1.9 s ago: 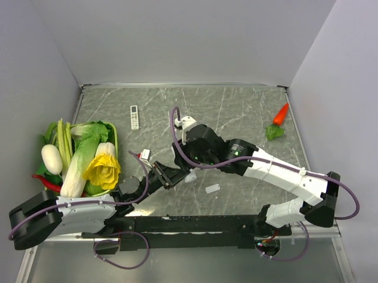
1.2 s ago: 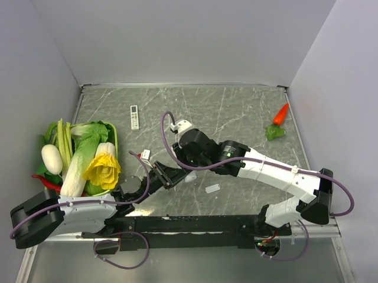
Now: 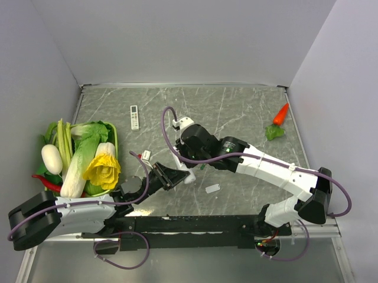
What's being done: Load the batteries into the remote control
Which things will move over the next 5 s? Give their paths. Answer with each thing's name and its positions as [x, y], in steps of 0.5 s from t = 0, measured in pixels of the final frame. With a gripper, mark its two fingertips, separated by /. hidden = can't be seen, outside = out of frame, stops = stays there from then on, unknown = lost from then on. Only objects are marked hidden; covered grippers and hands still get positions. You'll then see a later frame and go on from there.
robot's right gripper: [182, 159]/[183, 158] [180, 160]/[181, 159] [177, 159]/[180, 157] [172, 161]/[180, 156] [172, 158]/[183, 151] [179, 155]/[186, 144] [184, 164]/[183, 152] [182, 164]/[180, 155] [181, 165]/[179, 157] [179, 165]/[177, 158] [177, 165]/[176, 161]

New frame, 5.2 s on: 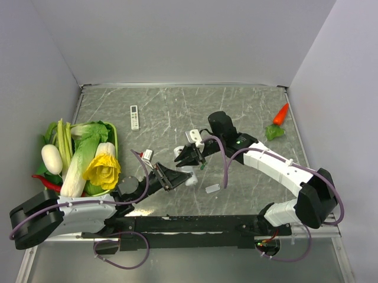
white remote control: [185, 166] [187, 168] [187, 168] [179, 166] [169, 165] [165, 167] stops
green battery: hidden hidden hidden [174, 160] [165, 158] [161, 161] stops
robot's left gripper: [190, 175]/[191, 174] [191, 176]/[191, 175] [191, 178]/[192, 177] [185, 174]/[186, 174] [173, 173]/[174, 173] [169, 175]/[171, 175] [166, 174]/[167, 174] [164, 175]/[166, 174] [165, 175]/[167, 175] [165, 174]/[167, 174] [168, 176]/[169, 175]
robot's right gripper: [176, 165]/[175, 161] [174, 164]/[173, 161] [172, 162]/[171, 158] [181, 146]/[185, 130] [197, 151]/[213, 142] [201, 164]/[210, 150] [205, 162]/[205, 151] [203, 170]/[202, 160] [202, 169]/[202, 163] [202, 165]/[202, 164] [200, 163]/[200, 163]

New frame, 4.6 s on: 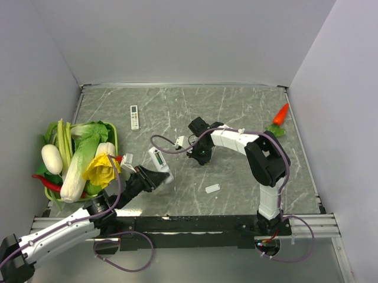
white remote control: [161, 165] [164, 167] [168, 165] [171, 163] [171, 163] [171, 163] [170, 163] [170, 163] [170, 163] [175, 166] [178, 166]
green battery: [158, 159] [160, 160] [165, 159] [167, 156] [167, 156] [167, 156] [167, 156] [166, 156] [166, 156] [171, 159] [175, 159]
green battery: hidden hidden [178, 148] [173, 151] [171, 153] [169, 154] [168, 154] [168, 155] [168, 155] [174, 157] [178, 158]
robot's left gripper: [166, 174]/[168, 173] [169, 175]/[170, 175] [173, 174]/[174, 173] [176, 172]/[177, 172] [177, 172]/[177, 172] [177, 172]/[177, 172] [176, 172]/[176, 172] [176, 172]/[176, 172] [175, 172]/[176, 172] [179, 175]/[180, 175] [182, 176]/[183, 176]
robot's right gripper: [201, 164]/[201, 164] [195, 154]/[195, 154] [177, 146]/[177, 146] [173, 149]/[173, 149] [169, 149]/[169, 149] [168, 151]/[168, 151] [167, 153]/[169, 151] [165, 155]/[170, 151] [169, 156]/[177, 148] [178, 152]/[180, 142] [175, 156]/[176, 148]

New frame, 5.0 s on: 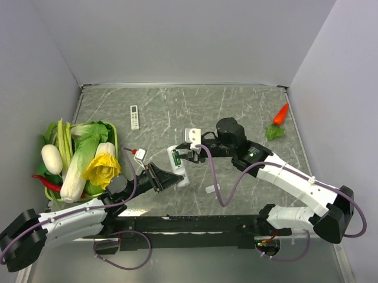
white remote control: [178, 166] [178, 166] [178, 167] [178, 168] [177, 167] [176, 165] [173, 166] [172, 167] [171, 166] [169, 165] [168, 164]
green battery: [175, 159] [175, 158] [176, 159] [177, 160] [176, 159] [175, 158] [172, 159] [171, 160] [170, 159] [168, 158] [166, 158]
green battery: [178, 158] [178, 157] [179, 158] [179, 160] [179, 159] [178, 158] [175, 159] [173, 160] [172, 159] [170, 158] [168, 157]
white battery cover: [213, 189] [213, 189] [213, 189] [213, 189] [213, 189] [213, 189] [213, 189] [213, 189] [208, 188] [202, 187] [202, 187]
robot's left gripper: [182, 176]/[183, 176] [182, 176]/[183, 176] [183, 176]/[183, 176] [180, 178]/[181, 178] [180, 175]/[181, 175] [178, 175]/[179, 175] [174, 175]/[176, 175] [173, 176]/[175, 176] [173, 176]/[175, 176] [171, 175]/[172, 175] [170, 174]/[171, 174]
robot's right gripper: [175, 156]/[176, 148] [175, 152]/[175, 149] [173, 153]/[173, 153] [177, 155]/[177, 155] [184, 162]/[191, 140] [199, 164]/[215, 154] [209, 187]/[226, 180] [207, 193]/[224, 188] [199, 190]/[214, 185] [192, 181]/[207, 175] [200, 180]/[213, 180]

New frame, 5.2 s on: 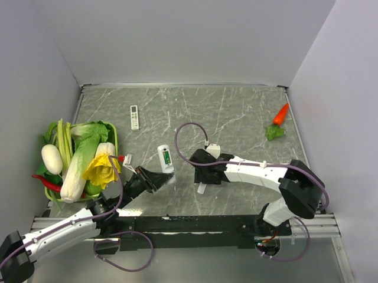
white battery cover: [202, 187] [202, 187] [203, 184] [198, 170] [187, 153] [170, 155] [168, 155] stops
robot's right gripper: [199, 180]/[211, 180] [199, 182]/[208, 183] [202, 182]/[207, 182] [199, 160]/[204, 160] [183, 144]/[188, 142] [167, 148]/[172, 145] [167, 149]/[172, 146] [166, 151]/[172, 148] [165, 152]/[171, 149] [164, 153]/[170, 150] [161, 157]/[172, 151]

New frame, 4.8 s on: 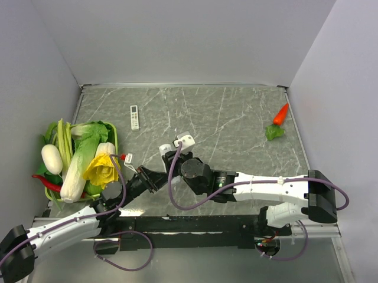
white remote control: [169, 164] [169, 163] [168, 162] [169, 162] [171, 163] [171, 164] [180, 162] [198, 161] [206, 171] [208, 167] [209, 166]
white battery cover: [168, 157] [167, 156] [167, 155] [168, 156] [169, 156] [169, 158] [179, 156] [197, 156] [206, 166] [207, 163] [208, 162]
robot's left gripper: [173, 173]/[174, 174] [172, 172]/[173, 173] [172, 171]/[173, 172] [173, 172]/[173, 173] [174, 173]/[174, 174] [175, 174]/[175, 175] [171, 171]/[173, 174] [152, 164]/[162, 162] [121, 160]/[134, 154] [113, 160]/[127, 154] [136, 147]/[154, 142]
robot's right gripper: [163, 156]/[171, 152] [158, 159]/[176, 149] [171, 145]/[188, 134] [164, 152]/[175, 143] [164, 151]/[169, 146] [165, 154]/[166, 153] [174, 152]/[176, 151] [197, 154]/[200, 154] [203, 160]/[206, 161] [211, 150]/[225, 156] [248, 132]/[268, 140]

